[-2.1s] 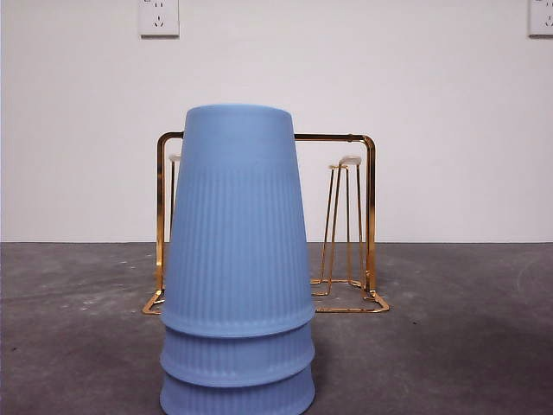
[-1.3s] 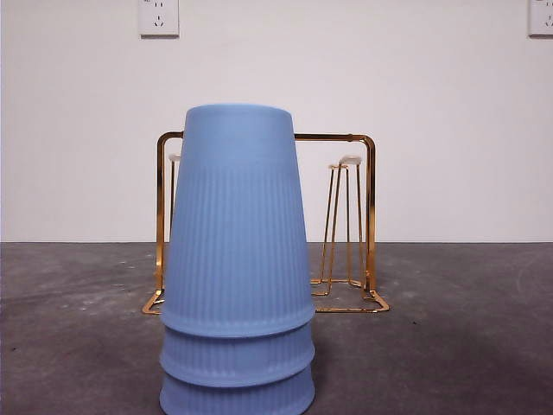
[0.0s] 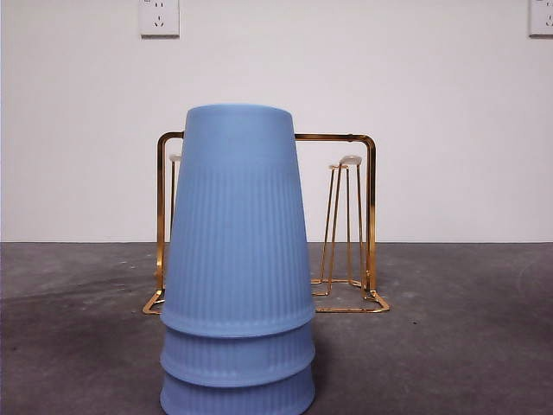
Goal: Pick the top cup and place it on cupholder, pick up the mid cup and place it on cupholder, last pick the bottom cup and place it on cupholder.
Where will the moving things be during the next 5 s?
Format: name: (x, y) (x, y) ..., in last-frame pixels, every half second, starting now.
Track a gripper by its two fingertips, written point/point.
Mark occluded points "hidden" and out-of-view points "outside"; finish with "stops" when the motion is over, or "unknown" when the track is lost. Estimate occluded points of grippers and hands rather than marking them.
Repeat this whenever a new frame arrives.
blue ribbed cup: (239, 223) (239, 223) (239, 223) (238, 223) (236, 223) (232, 84) (330, 31) (349, 87) (341, 209) (346, 213) (346, 213)
left gripper: outside (5, 22)/(0, 0) (6, 22)/(0, 0) (6, 22)/(0, 0) (6, 22)/(0, 0) (6, 22)/(0, 0) (6, 22)/(0, 0) (6, 22)/(0, 0) (6, 22)/(0, 0) (9, 23)/(4, 0) (49, 30)/(46, 0)
right gripper: outside (457, 17)/(428, 0) (329, 77)/(263, 30) (283, 132)/(202, 80) (279, 155)/(193, 132) (273, 53)/(187, 21) (364, 4)/(301, 0) (380, 57)/(322, 44) (367, 169)/(308, 165) (373, 153)/(309, 142) (436, 12)/(398, 0)

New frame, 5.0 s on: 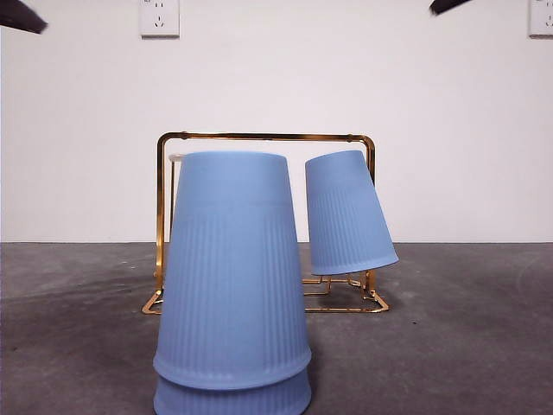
blue ribbed cup: (232, 271) (232, 271) (232, 271) (232, 231) (235, 123) (214, 20) (165, 23) (159, 79) (169, 148) (171, 203) (173, 211)
left gripper: (44, 29)/(39, 0) (154, 78)/(209, 3) (195, 187)/(290, 166) (190, 161)/(282, 144) (182, 72)/(263, 62) (157, 0)/(228, 0) (118, 4)/(185, 1) (116, 36)/(183, 23) (135, 108)/(197, 101) (145, 166)/(205, 162) (114, 112)/(172, 98)
right gripper: (433, 10)/(393, 0) (514, 67)/(510, 0) (516, 66)/(512, 0) (517, 67)/(513, 0) (518, 67)/(514, 0) (518, 67)/(514, 0) (518, 67)/(514, 0) (518, 67)/(514, 0) (518, 67)/(514, 0) (518, 67)/(514, 0) (509, 59)/(501, 0)

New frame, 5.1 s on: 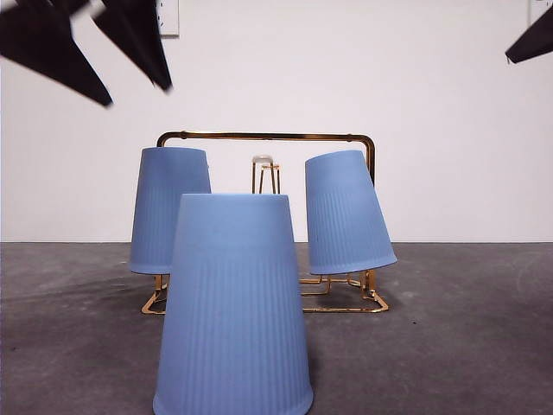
blue ribbed cup: (233, 312) (233, 312) (233, 312) (231, 307) (242, 180) (257, 35) (264, 116) (267, 171) (265, 209) stops
right gripper: (508, 58)/(499, 0) (384, 97)/(325, 17) (300, 194)/(197, 144) (279, 236)/(179, 222) (284, 132)/(202, 129) (292, 9)/(226, 7) (294, 89)/(236, 77) (297, 132)/(238, 127) (306, 107)/(246, 92) outside (484, 44)/(466, 0)

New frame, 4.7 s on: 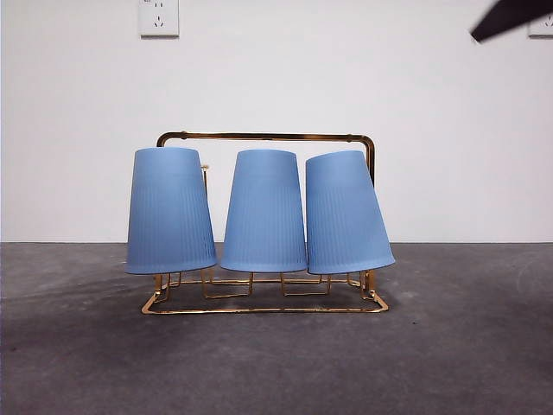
right gripper: (473, 37)/(449, 0) (492, 49)/(479, 0) (469, 19)/(454, 0) stops

